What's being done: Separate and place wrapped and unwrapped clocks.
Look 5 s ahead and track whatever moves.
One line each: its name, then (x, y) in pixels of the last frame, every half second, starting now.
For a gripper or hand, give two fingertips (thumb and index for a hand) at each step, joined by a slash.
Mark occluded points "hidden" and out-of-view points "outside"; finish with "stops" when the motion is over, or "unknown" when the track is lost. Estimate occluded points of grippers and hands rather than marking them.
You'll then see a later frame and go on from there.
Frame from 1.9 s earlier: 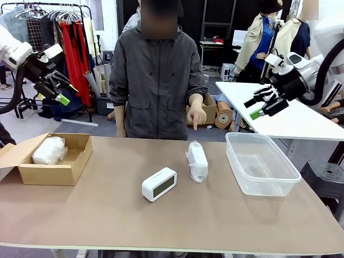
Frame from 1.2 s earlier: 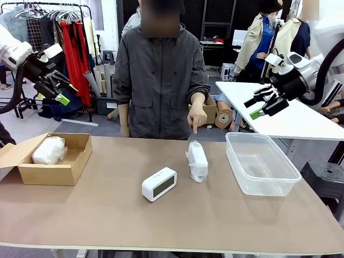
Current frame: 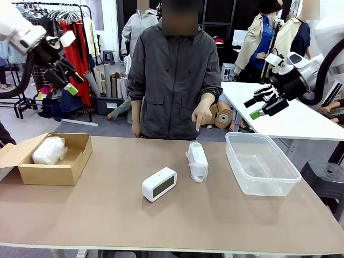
robot's left gripper: (76, 93)/(83, 83) (103, 99)/(105, 89) (131, 113)/(135, 101) (140, 119)/(145, 106) (139, 120)/(142, 108) (149, 125)/(139, 111) (174, 132)/(153, 124) (176, 132)/(155, 127) (177, 134)/(156, 129) (179, 134)/(157, 130) (190, 130)/(170, 135)

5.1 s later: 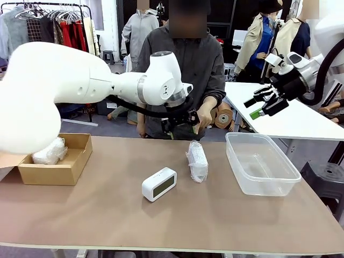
white clock wrapped in plastic: (197, 161) (197, 161) (197, 161) (197, 161) (197, 161) (197, 161) (197, 162) (195, 162) (187, 155) (172, 137) (161, 122)
robot's left gripper: (195, 132)/(175, 137) (214, 136)/(194, 142) (219, 144)/(198, 147) (216, 149)/(196, 150) (213, 151)/(193, 151) (211, 156)/(190, 156) (209, 159)/(189, 159) (204, 162)/(189, 161) (195, 156)/(184, 156) (180, 137)/(168, 136) (171, 123)/(160, 122)

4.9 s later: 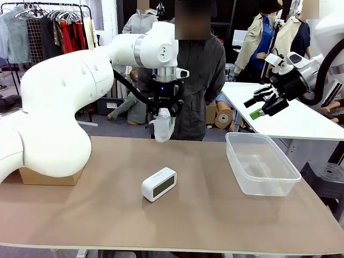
white clock wrapped in plastic: (163, 125) (156, 110) (152, 94) (153, 93) (153, 92) (150, 92) (127, 86) (102, 86) (71, 108) (64, 134) (68, 141)
robot's left gripper: (172, 126)/(161, 124) (165, 110)/(153, 109) (162, 94)/(149, 92) (162, 93)/(149, 91) (162, 92)/(149, 90) (161, 92)/(149, 90) (140, 88)/(127, 85) (111, 87)/(98, 82) (79, 112)/(64, 107) (72, 137)/(57, 136) (73, 139)/(57, 137)

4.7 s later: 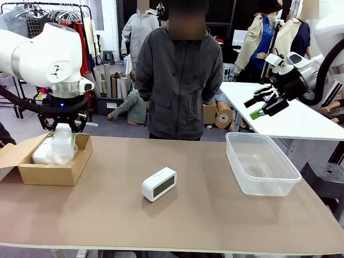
white clock wrapped in plastic: (64, 144) (71, 140) (77, 136) (78, 137) (71, 139) (69, 146) (68, 151) (68, 152) (70, 153) stops
robot's left gripper: (72, 140)/(56, 139) (74, 138)/(58, 136) (87, 127)/(73, 125) (89, 133)/(76, 132) (80, 135)/(68, 134) (78, 141)/(66, 140) (77, 148)/(65, 146) (77, 152)/(65, 151) (80, 152)/(61, 150) (82, 147)/(59, 145) (82, 142)/(60, 140)

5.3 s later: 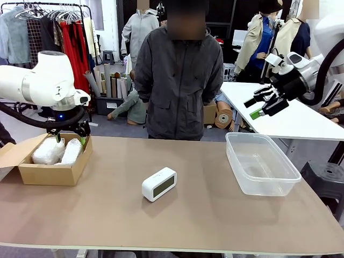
hand on the left: outside outside outside outside outside outside outside outside (138, 133)/(137, 137) (134, 135)/(131, 139) (129, 137)/(126, 142)
robot's left gripper: (82, 143)/(60, 141) (82, 143)/(60, 141) (87, 143)/(67, 141) (97, 134)/(85, 133) (93, 112)/(89, 109) (91, 99)/(94, 89) (84, 103)/(92, 92) (84, 102)/(92, 91) (84, 102)/(92, 91) (84, 105)/(92, 94) (83, 108)/(91, 97)

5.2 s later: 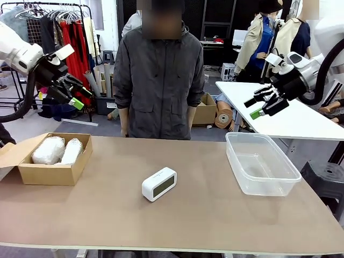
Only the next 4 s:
hand on the left: (127, 138)/(125, 142) (127, 137)/(124, 142) (127, 136)/(125, 142) (127, 136)/(125, 141) (127, 135)/(125, 140) (128, 134)/(126, 139) (128, 132)/(127, 137) stops
hand on the right: outside (207, 139)/(212, 143) (200, 127)/(205, 131) (182, 126)/(188, 135) (165, 135)/(171, 149) (165, 134)/(171, 147) (166, 132)/(172, 146) stops
robot's right gripper: (246, 106)/(251, 116) (246, 106)/(251, 116) (246, 106)/(251, 116) (246, 106)/(251, 116) (246, 106)/(251, 116) (244, 106)/(250, 117) (226, 113)/(235, 125) (199, 127)/(212, 142) (181, 143)/(196, 159)

